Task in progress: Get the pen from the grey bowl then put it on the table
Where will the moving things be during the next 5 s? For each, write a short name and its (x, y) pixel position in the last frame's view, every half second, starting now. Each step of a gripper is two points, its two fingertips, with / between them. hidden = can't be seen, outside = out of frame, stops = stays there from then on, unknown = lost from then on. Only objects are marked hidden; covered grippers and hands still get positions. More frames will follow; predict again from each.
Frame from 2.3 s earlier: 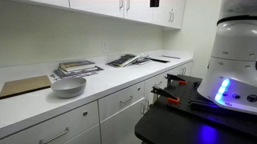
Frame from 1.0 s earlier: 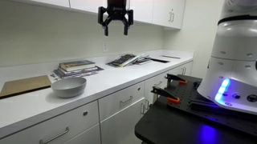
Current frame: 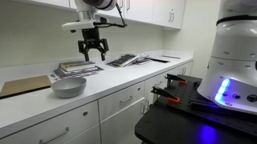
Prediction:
gripper: (103, 61)/(88, 61) (101, 63)/(87, 63) (99, 64)/(84, 64) (91, 70)/(77, 69) (80, 80)/(70, 78) (73, 86)/(70, 85) (73, 89)/(68, 88) (70, 90)/(69, 90) (66, 87)/(66, 87) (67, 87)/(64, 86) (73, 92)/(64, 89)

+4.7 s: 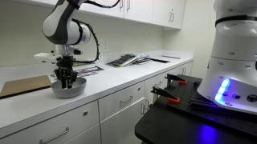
black pen: hidden hidden (69, 88) (67, 81) (59, 76) (45, 81) (41, 91) (37, 92) (34, 86) (38, 84) (40, 90)
gripper: (70, 89)/(65, 88) (72, 93)/(63, 91) (68, 94)/(65, 94) (65, 84)/(64, 84) (58, 76)/(57, 76) (42, 85)/(40, 84) (37, 96)/(35, 95) (35, 99)/(32, 98) (31, 91)/(29, 90) (35, 87)/(33, 87) (38, 95)/(36, 95)

